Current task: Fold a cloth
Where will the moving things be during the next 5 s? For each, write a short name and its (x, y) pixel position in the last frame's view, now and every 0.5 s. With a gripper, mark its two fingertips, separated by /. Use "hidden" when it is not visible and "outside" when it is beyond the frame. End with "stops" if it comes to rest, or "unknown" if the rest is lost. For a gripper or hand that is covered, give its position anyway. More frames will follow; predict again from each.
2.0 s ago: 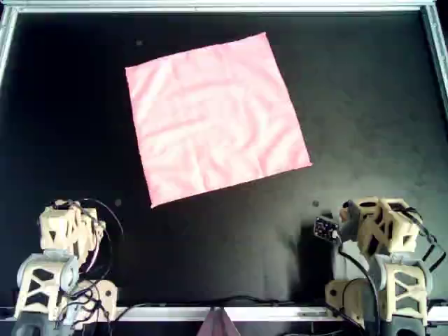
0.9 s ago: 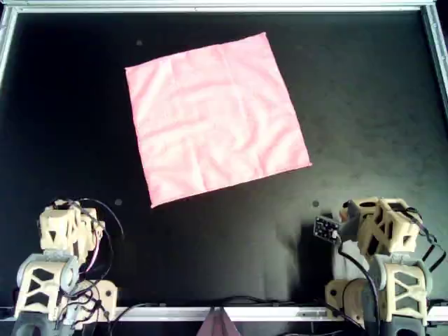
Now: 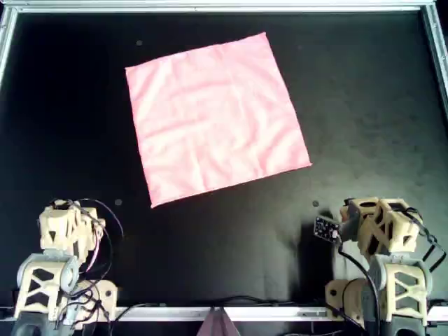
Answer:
left gripper: (84, 217)/(88, 218) (81, 201)/(85, 202) (105, 209)/(111, 212) (133, 207)/(145, 215) (142, 199)/(155, 209) (146, 195)/(160, 205) (147, 194)/(160, 204) (149, 195)/(159, 202) (151, 196)/(158, 201) stops
right gripper: (346, 204)/(351, 202) (355, 181)/(361, 178) (332, 191)/(338, 188) (321, 191)/(328, 178) (312, 184)/(322, 171) (301, 173)/(312, 160) (298, 162)/(308, 150) (299, 161)/(307, 152) (300, 160)/(305, 154) stops

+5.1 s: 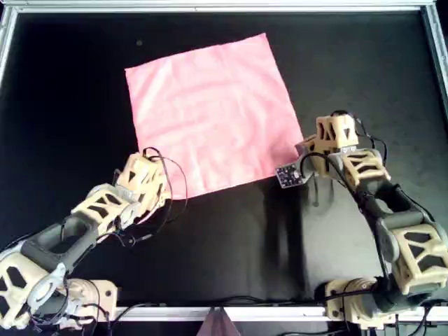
pink cloth: (213, 119) (219, 124) (218, 130) (213, 128) (208, 111) (208, 102) (210, 95) (212, 93) stops
left gripper: (153, 197)/(157, 200) (145, 190)/(148, 193) (137, 194)/(140, 196) (128, 175)/(131, 177) (119, 138)/(122, 139) (127, 111)/(131, 112) (132, 91)/(136, 93) (137, 88)/(140, 90) (139, 86)/(144, 88) (135, 83)/(144, 87) (123, 73)/(135, 77)
right gripper: (301, 160)/(305, 157) (302, 173)/(306, 170) (302, 183)/(306, 181) (293, 174)/(297, 171) (289, 144)/(293, 141) (284, 106)/(288, 103) (283, 80)/(286, 78) (286, 77)/(290, 75) (287, 78)/(293, 75) (286, 81)/(295, 76) (288, 71)/(298, 65)

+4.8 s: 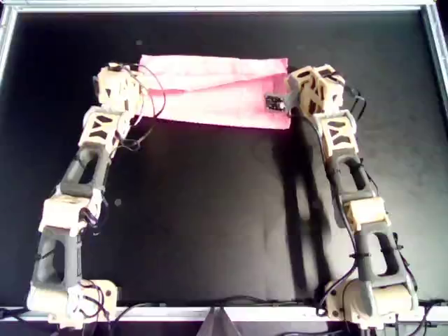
pink cloth: (214, 92) (206, 89) stops
left gripper: (131, 81)/(141, 84) (112, 62)/(125, 66) (82, 89)/(97, 93) (52, 115)/(69, 121) (39, 158)/(55, 165) (77, 173)/(86, 175) (89, 172)/(99, 173) (92, 168)/(104, 171) (101, 149)/(117, 153) (113, 125)/(129, 129) (119, 110)/(134, 114)
right gripper: (286, 81)/(295, 76) (293, 57)/(303, 48) (313, 65)/(322, 55) (333, 73)/(341, 62) (358, 134)/(368, 128) (336, 178)/(344, 175) (321, 178)/(329, 173) (311, 168)/(318, 160) (280, 153)/(292, 142) (268, 134)/(283, 124) (268, 126)/(282, 117)

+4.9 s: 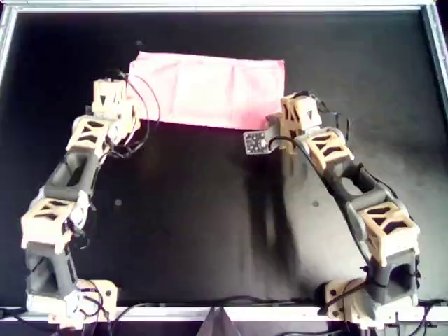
pink cloth: (204, 92) (204, 92) (204, 92) (204, 92) (204, 92) (211, 110) (214, 124) (217, 137) (220, 148) stops
left gripper: (118, 111)/(134, 115) (120, 110)/(133, 113) (123, 108)/(132, 111) (125, 108)/(130, 110) (125, 109)/(129, 111) (132, 131)/(136, 132) (135, 148)/(139, 151) (137, 166)/(143, 169) (137, 179)/(144, 183) (128, 174)/(136, 178) (120, 169)/(128, 173)
right gripper: (268, 126)/(283, 117) (270, 125)/(281, 118) (272, 123)/(279, 119) (274, 123)/(277, 120) (274, 123)/(278, 121) (287, 136)/(290, 134) (291, 147)/(296, 144) (296, 159)/(302, 154) (301, 168)/(308, 163) (310, 169)/(317, 165) (318, 171)/(325, 167)

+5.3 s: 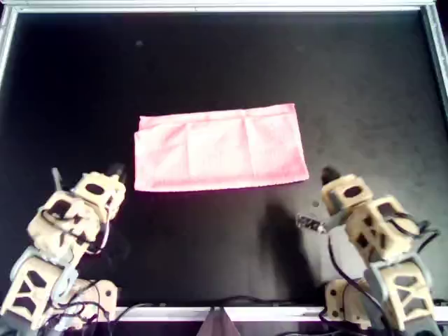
pink cloth: (220, 149) (220, 149) (220, 149) (220, 149) (220, 149) (220, 150) (220, 149) (208, 148) (193, 148) (182, 151) (176, 152)
left gripper: (115, 167)/(123, 169) (104, 174)/(112, 176) stops
right gripper: (323, 171)/(330, 168) (317, 182)/(324, 178) (311, 197)/(318, 190) (300, 182)/(311, 172) (295, 170)/(305, 161) (297, 166)/(302, 162) (298, 160)/(301, 158) (266, 143)/(269, 140) (218, 146)/(221, 143) (175, 165)/(178, 162) (148, 178)/(151, 174)

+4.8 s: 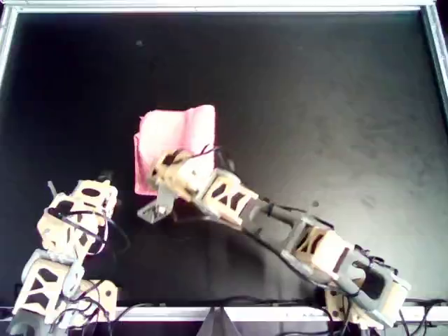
left gripper: (104, 174)/(112, 176) (104, 174)/(112, 176) (104, 174)/(112, 176) (104, 174)/(112, 176) (104, 174)/(112, 176) (104, 174)/(112, 176) (85, 171)/(92, 171) (81, 177)/(88, 177) (78, 192)/(84, 193) (81, 209)/(86, 210) (81, 215)/(86, 216)
right gripper: (148, 177)/(151, 174) (147, 180)/(150, 174) (147, 176)/(153, 166) (169, 150)/(176, 136) (267, 97)/(276, 83) (365, 135)/(372, 123) (345, 172)/(351, 165) (354, 171)/(362, 169) (361, 175)/(368, 173) (352, 199)/(358, 197) (349, 208)/(354, 206)

